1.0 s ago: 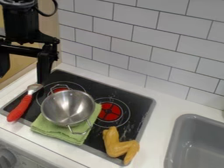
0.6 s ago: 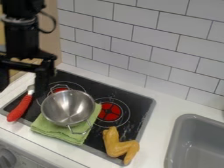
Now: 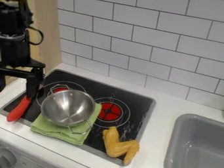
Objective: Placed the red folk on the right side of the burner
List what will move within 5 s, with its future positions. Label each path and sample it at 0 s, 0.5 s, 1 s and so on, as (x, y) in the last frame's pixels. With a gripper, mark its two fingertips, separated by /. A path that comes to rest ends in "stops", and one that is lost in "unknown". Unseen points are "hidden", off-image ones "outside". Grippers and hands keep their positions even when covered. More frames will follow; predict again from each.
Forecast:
red-handled metal utensil: (23, 103) (23, 103) (23, 103) (23, 103) (16, 98) (6, 92) (8, 84) (53, 72) (89, 71) (113, 85) (124, 94)
black robot gripper: (0, 92)/(30, 98) (1, 100)/(31, 106) (3, 104)/(32, 111) (10, 107)/(32, 111) (8, 102)/(24, 105) (3, 95)/(14, 97) (1, 87)/(17, 88) (46, 75)/(58, 72) (83, 75)/(92, 70) (110, 90)/(118, 84) (121, 100)/(128, 93)

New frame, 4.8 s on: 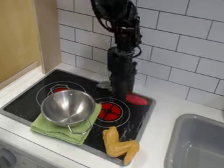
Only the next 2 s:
black robot gripper: (121, 100)/(128, 93) (121, 100)/(130, 92) (120, 100)/(134, 88) (112, 72)/(132, 65) (85, 66)/(115, 67)

